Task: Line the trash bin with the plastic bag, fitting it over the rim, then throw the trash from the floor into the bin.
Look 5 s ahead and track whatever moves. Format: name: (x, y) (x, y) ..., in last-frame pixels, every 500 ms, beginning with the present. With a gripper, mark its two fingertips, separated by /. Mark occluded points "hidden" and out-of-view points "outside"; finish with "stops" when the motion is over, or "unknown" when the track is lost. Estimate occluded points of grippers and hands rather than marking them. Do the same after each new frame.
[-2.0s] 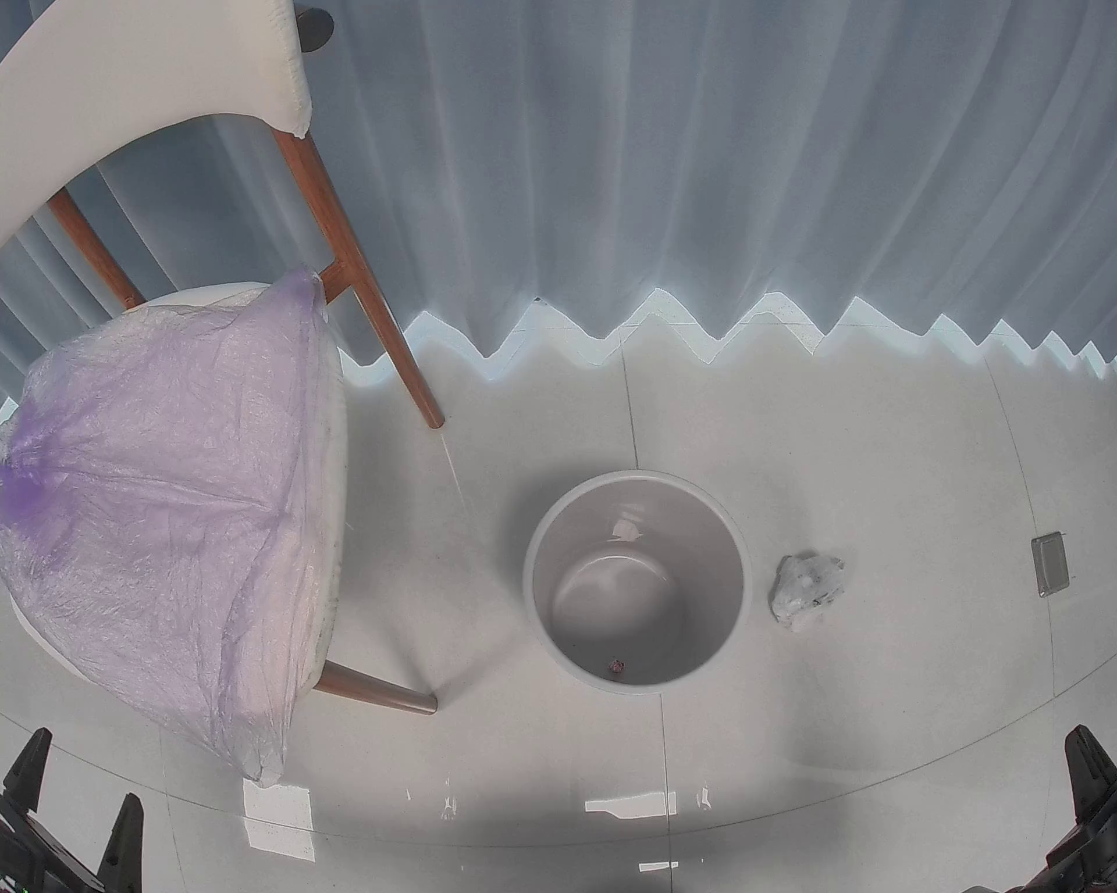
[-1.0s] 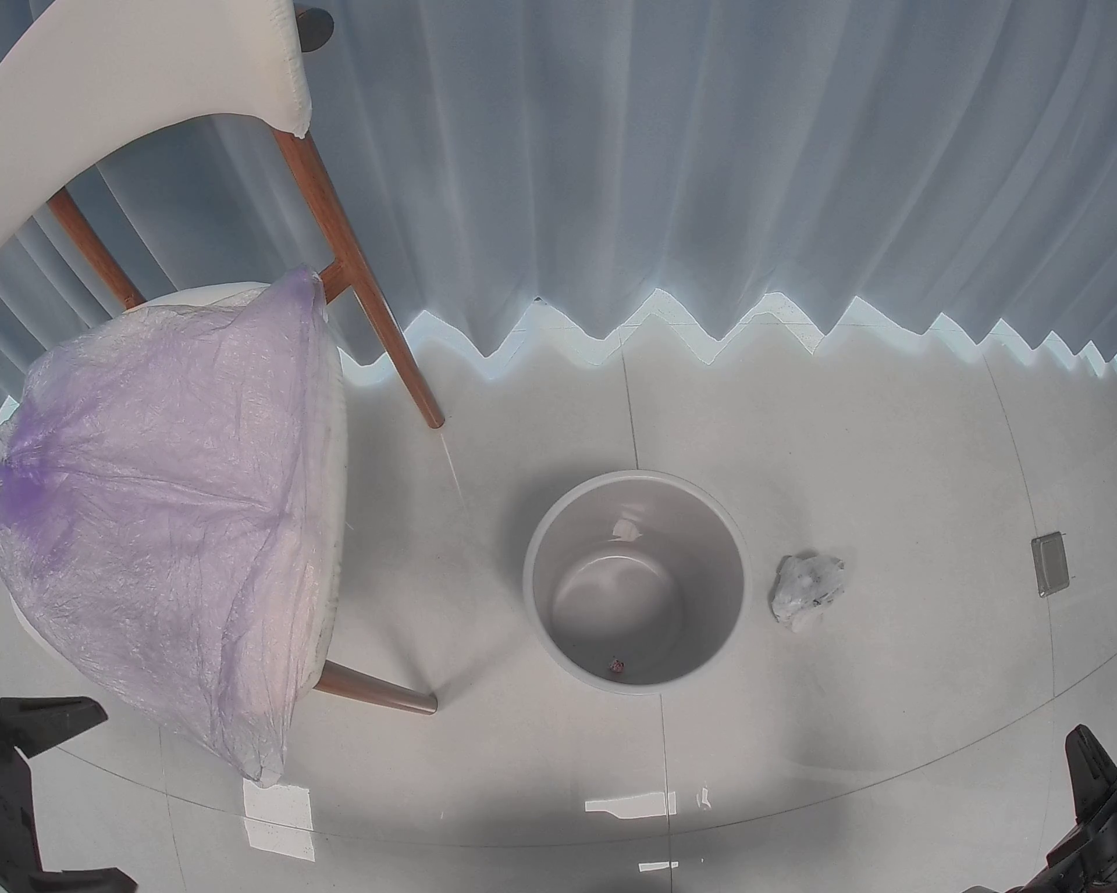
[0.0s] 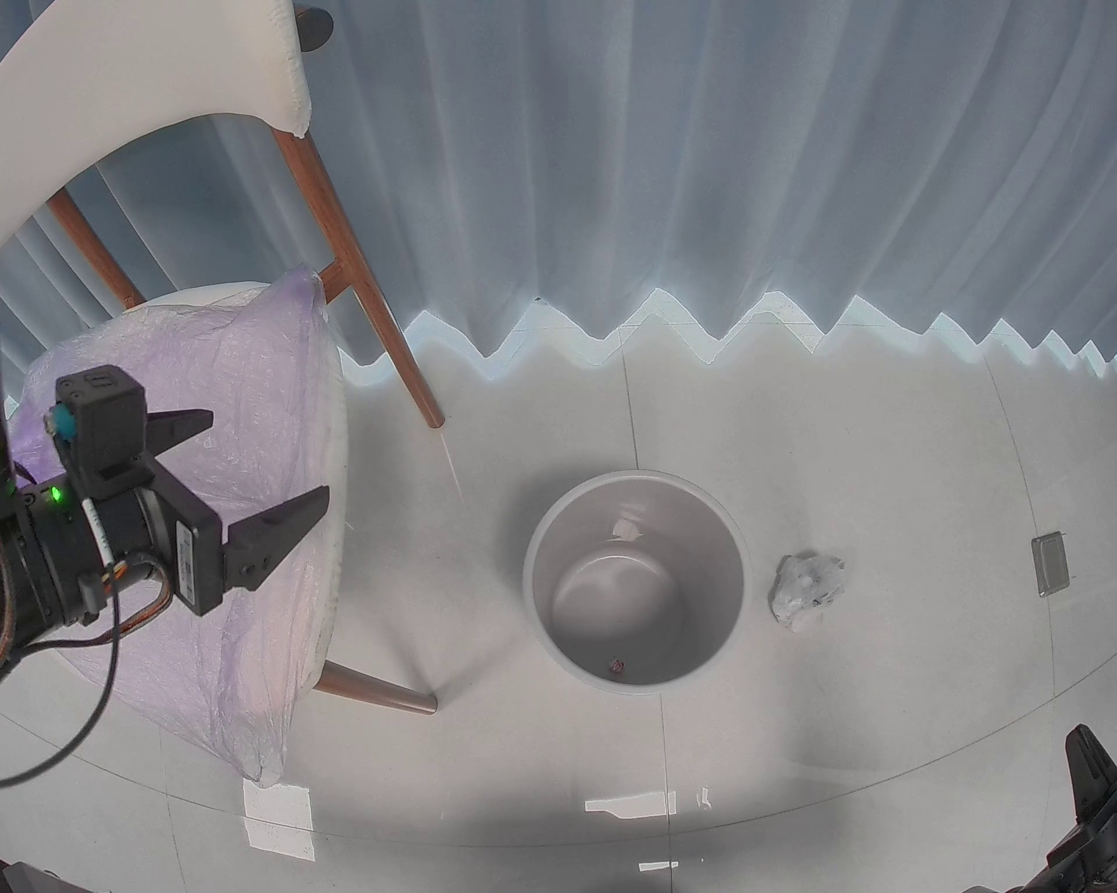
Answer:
purple plastic bag: (178, 506) (178, 506) (178, 506) (178, 506) (176, 506) (171, 506) (203, 506) (234, 506) (288, 499) (370, 492) (499, 490)
robot's left gripper: (213, 420)/(322, 495) (236, 409)/(347, 483) (251, 442)/(361, 511) (248, 452)/(353, 518) (294, 479)/(300, 482) (264, 451)/(270, 454) (260, 464)/(266, 466) (300, 471)/(303, 472) (370, 417)/(372, 418) (486, 309)/(488, 308) (669, 228)/(675, 224)

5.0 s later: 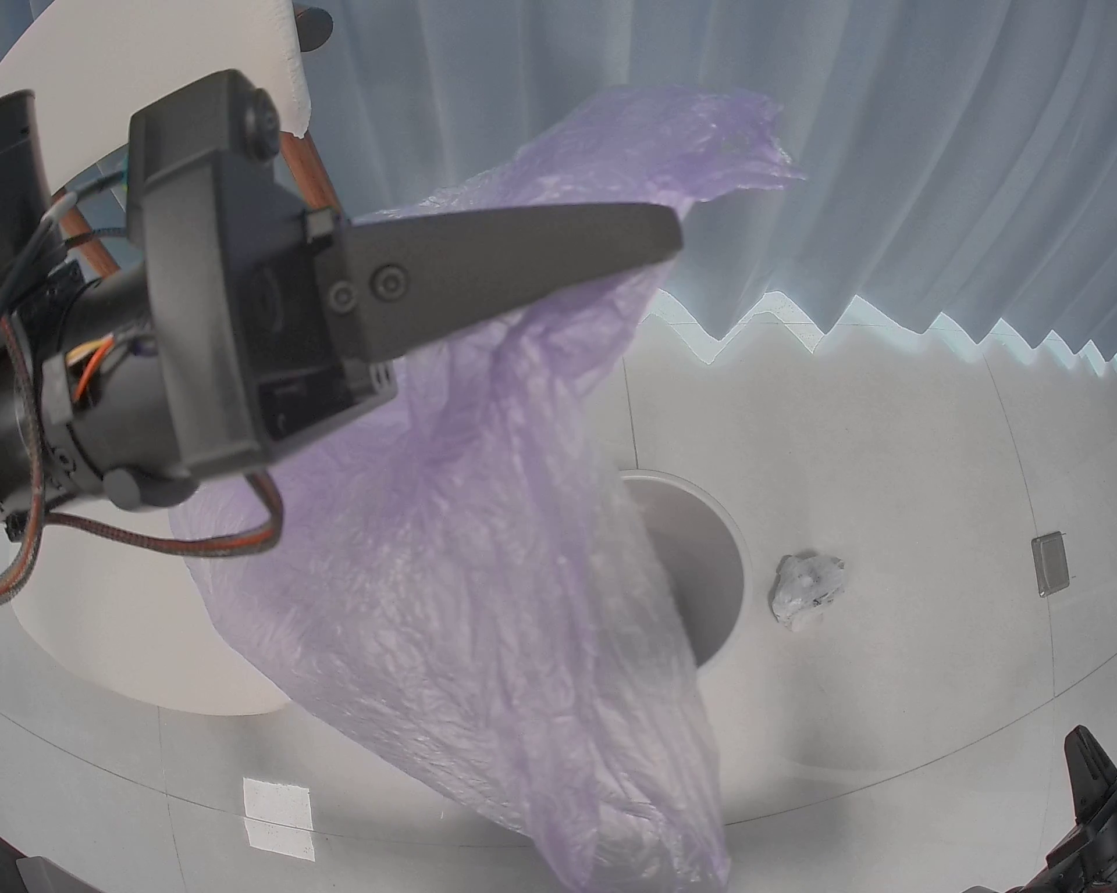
purple plastic bag: (499, 490) (627, 501) (700, 492) (684, 572) (665, 561) (652, 556) (644, 556) (641, 565) (640, 571) (640, 576) (640, 581)
robot's left gripper: (669, 228)/(675, 224) (846, 174)/(855, 170) (878, 279)/(887, 277) (800, 458)/(806, 460) (719, 461)/(725, 463) (689, 479)/(695, 479) (690, 475)/(696, 475) (669, 514)/(674, 518) (678, 533)/(682, 537) (663, 559)/(667, 563) (659, 557)/(663, 561)
robot's right gripper: (1066, 741)/(1070, 738) (1067, 741)/(1070, 738) (1067, 741)/(1070, 737) (1067, 741)/(1070, 737) (1067, 741)/(1070, 737) (1066, 742)/(1069, 739) (1097, 696)/(1099, 693) (1050, 564)/(1050, 563) (913, 533)/(915, 535) (832, 535)/(851, 557) (808, 504)/(862, 553)

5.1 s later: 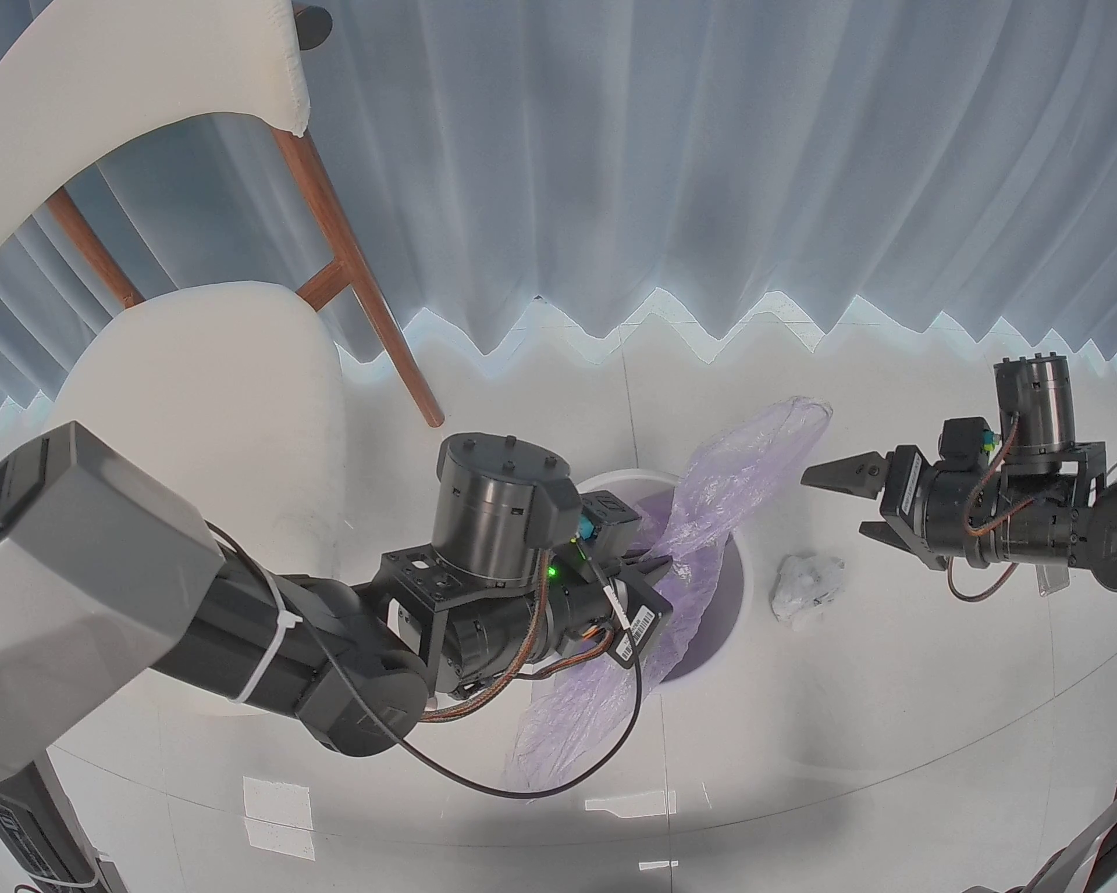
purple plastic bag: (640, 583) (640, 581) (640, 581) (643, 581) (646, 581) (650, 581) (657, 582) (660, 586) (664, 584) stops
robot's left gripper: (659, 559)/(664, 562) (660, 558)/(664, 562) (658, 554)/(663, 557) (661, 554)/(665, 558) (672, 557)/(676, 561) (656, 537)/(696, 567) (555, 493)/(646, 552) (511, 499)/(601, 565) (514, 575)/(585, 662) (510, 614)/(571, 707) (535, 612)/(594, 700)
robot's right gripper: (806, 486)/(861, 536) (780, 448)/(838, 499) (756, 464)/(818, 512) (744, 497)/(785, 524) (757, 504)/(761, 506) (763, 509)/(767, 510) (770, 513)/(774, 514) (770, 514)/(774, 515) (771, 500)/(775, 501) (775, 498)/(779, 499) (775, 490)/(779, 491)

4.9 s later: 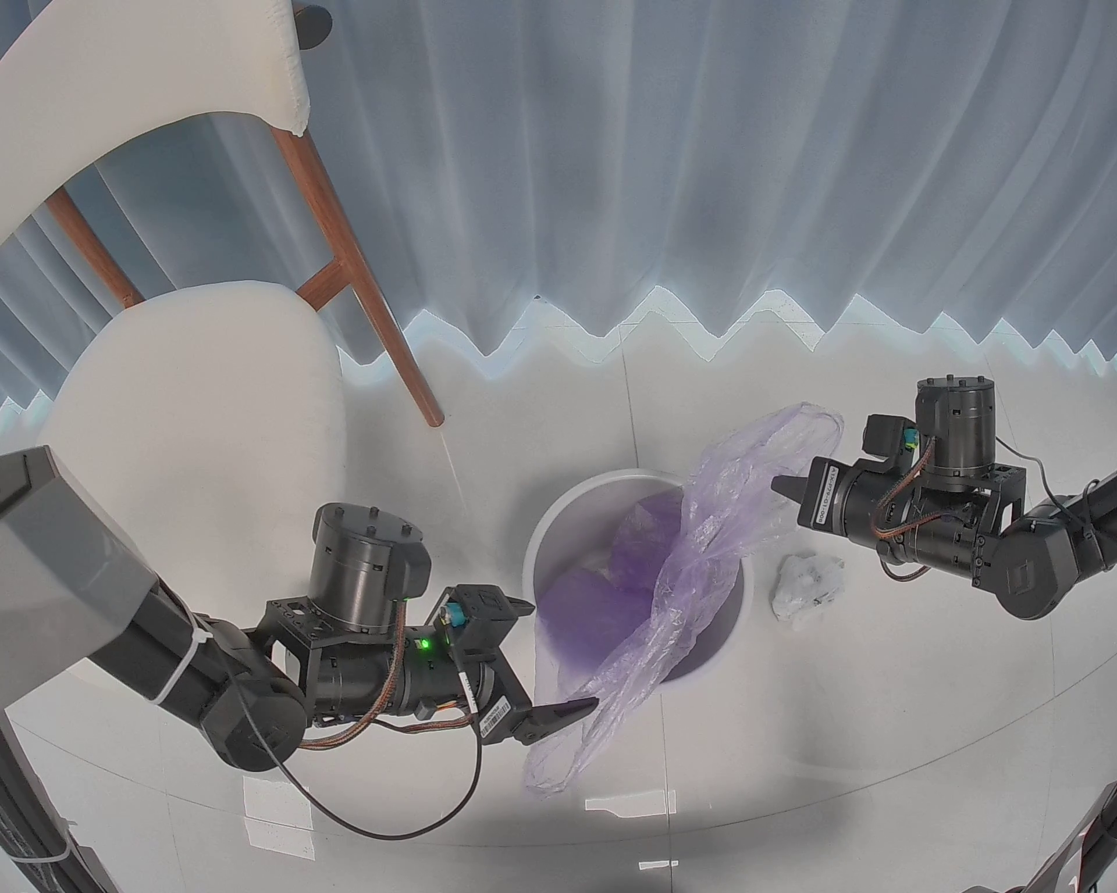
purple plastic bag: (670, 584) (670, 584) (668, 583) (681, 598) (707, 584) (697, 599) (692, 599) (677, 560) (666, 528) (663, 517) (660, 506)
robot's left gripper: (532, 611)/(591, 701) (547, 618)/(606, 707) (574, 652)/(577, 657) (621, 604)/(626, 606) (650, 514)/(655, 514) (626, 532)/(631, 532) (622, 546)/(627, 546) (625, 511)/(630, 511) (569, 426)/(574, 425) (535, 432)/(540, 432) (533, 445)/(538, 444)
robot's right gripper: (775, 490)/(779, 491) (776, 493)/(780, 494) (774, 484)/(778, 485) (773, 513)/(777, 514) (787, 545)/(791, 545) (801, 557)/(804, 557) (794, 576)/(797, 576) (731, 535)/(734, 535) (760, 447)/(763, 448) (781, 451)/(784, 452) (763, 482)/(810, 488)

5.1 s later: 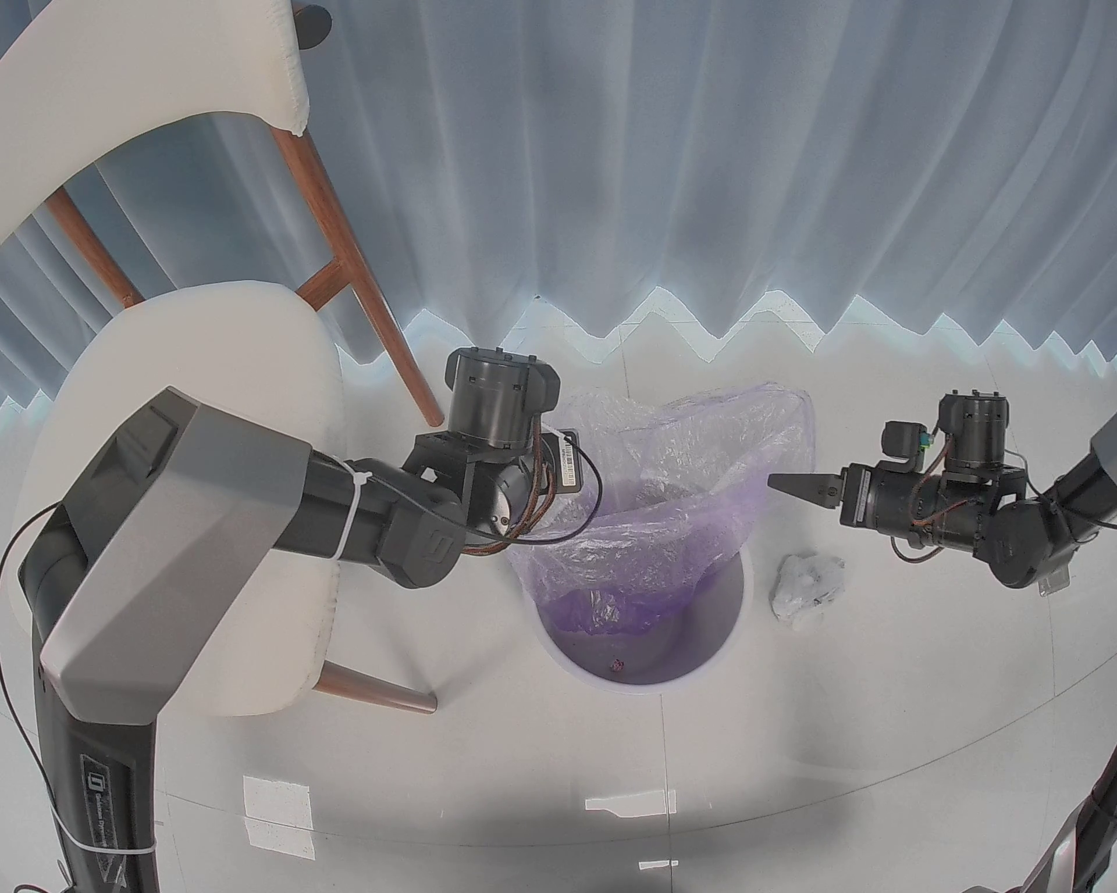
purple plastic bag: (660, 504) (660, 504) (660, 504) (660, 510) (660, 521) (660, 555) (645, 575) (626, 595) (607, 619) (615, 614) (635, 586)
robot's left gripper: (534, 445)/(538, 445) (540, 446)/(545, 446) (541, 447)/(546, 446) (542, 448)/(546, 447) (530, 470)/(534, 470) (505, 506)/(510, 506) (502, 542)/(507, 543) (495, 547)/(499, 548) (475, 546)/(480, 547) (481, 576)/(485, 578) (504, 491)/(509, 493)
robot's right gripper: (773, 488)/(817, 495) (788, 504)/(828, 549) (725, 485)/(773, 537) (728, 510)/(731, 513) (745, 590)/(748, 593) (718, 703)/(722, 704) (701, 743)/(705, 742) (697, 771)/(701, 769) (692, 783)/(696, 781) (677, 759)/(682, 758) (707, 720)/(710, 719)

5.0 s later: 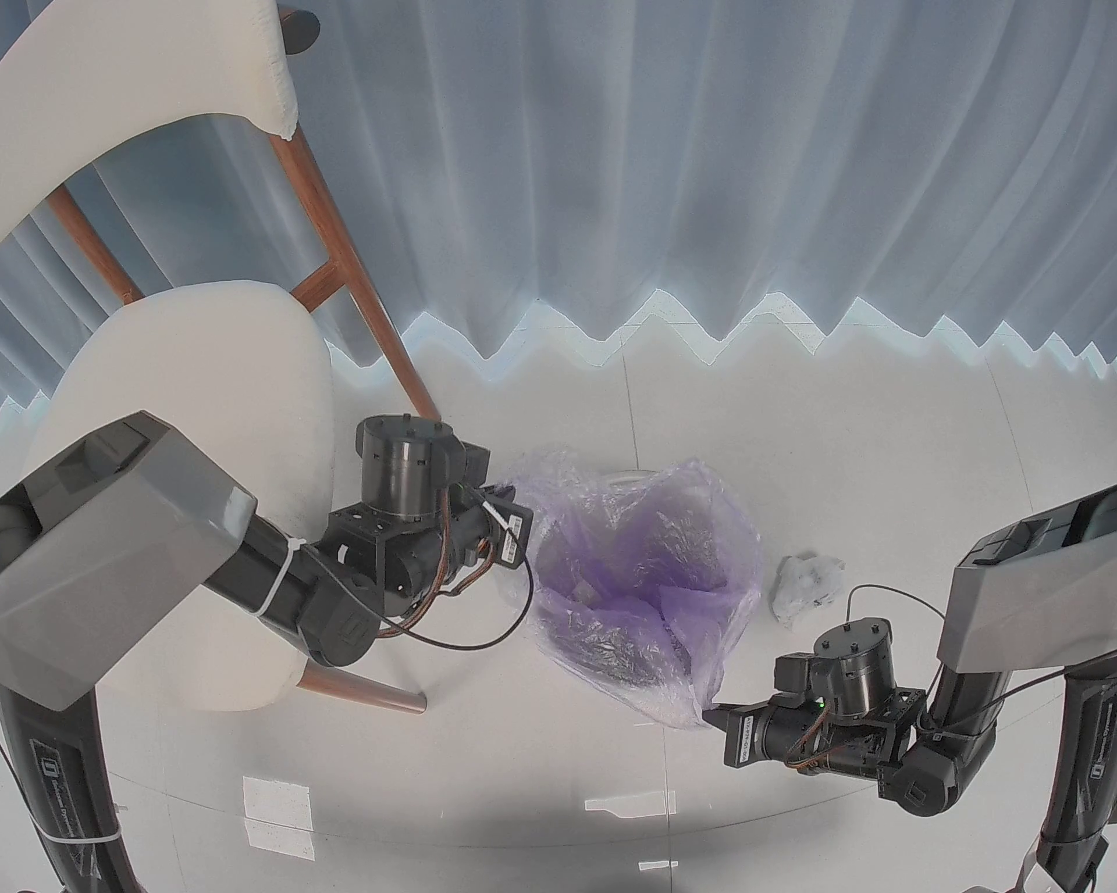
purple plastic bag: (635, 586) (606, 579) (570, 575) (542, 610) (552, 649) (554, 641) (555, 628) (552, 594) (549, 582) (554, 587) (562, 593)
white chair with wooden legs: (171, 358) (142, 365) (115, 374) (116, 375) (117, 372) (120, 367) stops
robot's left gripper: (504, 491)/(509, 493) (504, 482)/(509, 484) (457, 504)/(461, 506) (418, 588)/(423, 590) (419, 646)/(423, 648) (419, 645)/(423, 647) (423, 603)/(428, 605) (423, 577)/(427, 579) (426, 568)/(430, 570) (426, 564)/(430, 566) (426, 556)/(430, 558)
robot's right gripper: (707, 720)/(710, 719) (705, 723)/(709, 722) (693, 702)/(697, 701) (653, 762)/(657, 760) (662, 783)/(666, 781) (681, 747)/(685, 746) (695, 677)/(698, 676) (693, 662)/(696, 661) (684, 649)/(694, 647) (693, 676)/(746, 649) (675, 610)/(722, 552)

